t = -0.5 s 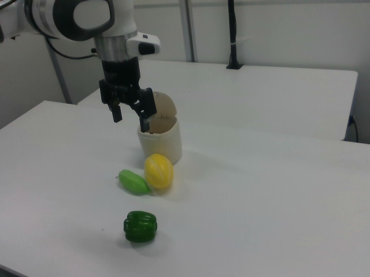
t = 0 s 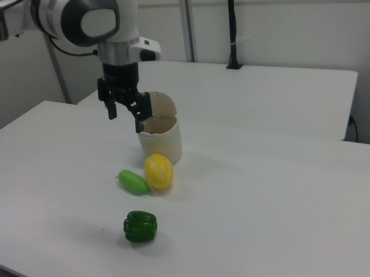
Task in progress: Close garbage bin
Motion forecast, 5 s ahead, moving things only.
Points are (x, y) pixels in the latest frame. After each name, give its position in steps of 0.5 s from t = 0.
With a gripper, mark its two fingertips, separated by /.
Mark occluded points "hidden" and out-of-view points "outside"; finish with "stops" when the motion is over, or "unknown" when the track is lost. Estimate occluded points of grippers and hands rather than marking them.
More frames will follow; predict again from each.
cream garbage bin lid: (160, 105) (160, 105) (160, 105) (160, 106) (159, 107) (159, 109) (157, 116) (157, 120) (157, 123) stops
gripper: (140, 131)/(115, 119) (148, 110)/(131, 102) (139, 82)/(139, 82) (160, 74)/(160, 74) (162, 83)/(161, 83) (157, 102)/(157, 102) (152, 114)/(151, 114) (153, 127)/(152, 127) (153, 127)/(152, 127) (149, 127)/(149, 127) (145, 132)/(133, 126)

